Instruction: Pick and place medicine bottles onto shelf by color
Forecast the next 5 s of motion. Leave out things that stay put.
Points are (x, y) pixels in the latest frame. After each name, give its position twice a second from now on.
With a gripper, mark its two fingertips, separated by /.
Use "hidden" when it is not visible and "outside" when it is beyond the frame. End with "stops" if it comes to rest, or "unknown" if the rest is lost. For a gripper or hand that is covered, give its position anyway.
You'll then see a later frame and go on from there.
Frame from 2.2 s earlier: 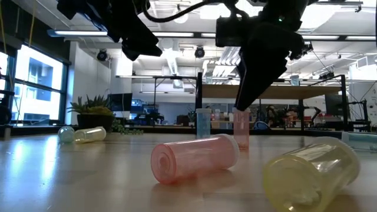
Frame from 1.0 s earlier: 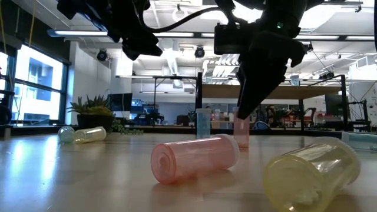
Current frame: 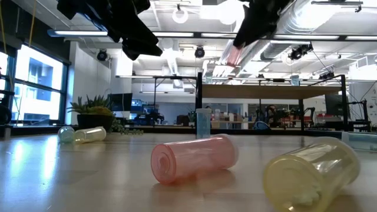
pink medicine bottle: (234, 55) (251, 54) (268, 57) (272, 67) (270, 77) stops
robot's right gripper: (236, 45)/(238, 47) (251, 44)/(254, 45) (268, 53)/(272, 53) (269, 64)/(273, 64) (267, 75)/(271, 75) stops

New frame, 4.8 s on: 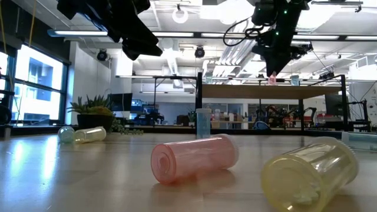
robot's right gripper: (269, 77)/(273, 76) (268, 77)/(273, 77) (267, 80)/(272, 79) (267, 81)/(273, 80) (264, 78)/(271, 77) (262, 56)/(269, 58) (270, 47)/(275, 51) (286, 49)/(289, 54) (309, 57)/(310, 66) (286, 4)/(273, 26) outside/(236, 16)

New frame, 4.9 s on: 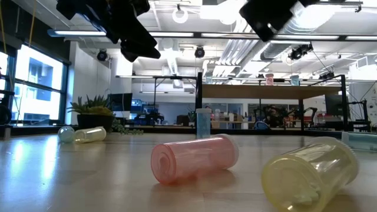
yellow medicine bottle: (310, 175) (310, 175) (310, 175) (310, 175) (310, 175) (312, 175) (315, 175) (264, 68) (205, 24) (187, 19) (168, 15)
robot's left gripper: (160, 56)/(156, 46) (157, 60)/(154, 49) (155, 64)/(154, 52) (154, 66)/(154, 54) (152, 67)/(153, 56) (152, 68)/(153, 56) (152, 68)/(152, 56) (149, 65)/(148, 49) (142, 53)/(137, 32) (143, 44)/(135, 22) (149, 45)/(142, 25)
robot's right gripper: outside/(241, 14) (256, 38)/(234, 51) (330, 27)/(272, 54) (346, 100)/(271, 107) (354, 159)/(276, 151) (352, 194)/(283, 179) (337, 188)/(299, 180) (253, 67)/(236, 68) (197, 34)/(190, 29) (181, 39)/(177, 33) (171, 25)/(165, 17)

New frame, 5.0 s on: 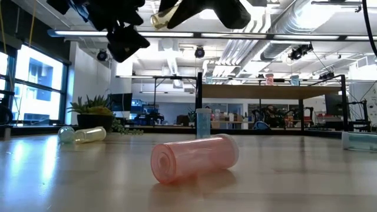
yellow medicine bottle: (168, 15) (164, 14) (161, 12) (159, 11) (162, 10) (165, 10) (172, 14) (179, 18) (183, 14) (187, 11) (189, 11)
robot's left gripper: (149, 45)/(142, 25) (157, 34)/(152, 13) (162, 24)/(157, 7) (161, 21)/(158, 10) (162, 21)/(159, 10) (170, 20)/(168, 10) (177, 25)/(175, 17) (180, 28)/(180, 23) (183, 18)/(184, 13) (189, 20)/(190, 16) (190, 21)/(192, 17)
robot's right gripper: (171, 25)/(165, 17) (166, 20)/(161, 12) (163, 18)/(158, 10) (163, 19)/(158, 11) (166, 19)/(157, 4) (176, 8)/outside (188, 8)/outside (206, 3)/outside outside outside outside

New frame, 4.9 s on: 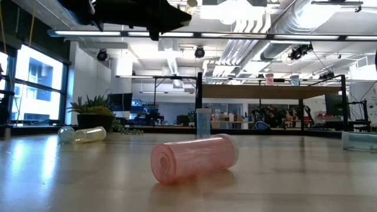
yellow medicine bottle: (189, 12) (189, 8) (188, 8) (188, 8) (187, 9) (187, 9) hidden hidden hidden (235, 62) (234, 77)
robot's left gripper: (190, 22)/(191, 18) (191, 19)/(192, 15) (191, 15)/(192, 11) (191, 13)/(192, 10) (191, 14)/(192, 10) (190, 15)/(192, 12) stops
robot's right gripper: outside outside outside outside outside/(188, 2) outside/(189, 2) outside outside (229, 24)/(230, 26) (232, 58)/(235, 59) (231, 73)/(233, 74)

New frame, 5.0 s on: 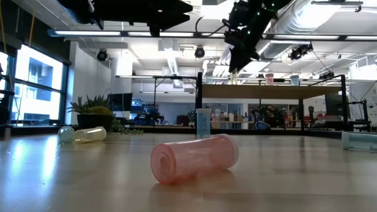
yellow medicine bottle: (234, 77) (235, 78) (236, 79) (236, 80) (239, 80) stops
robot's right gripper: (231, 73)/(233, 74) (233, 75)/(236, 76) (232, 76)/(236, 77) (233, 78)/(237, 79) (235, 79)/(239, 79) (235, 78)/(240, 79) (236, 70)/(241, 70) (249, 56)/(254, 58) (266, 59)/(270, 61) (267, 76)/(271, 77) (267, 88)/(272, 88)

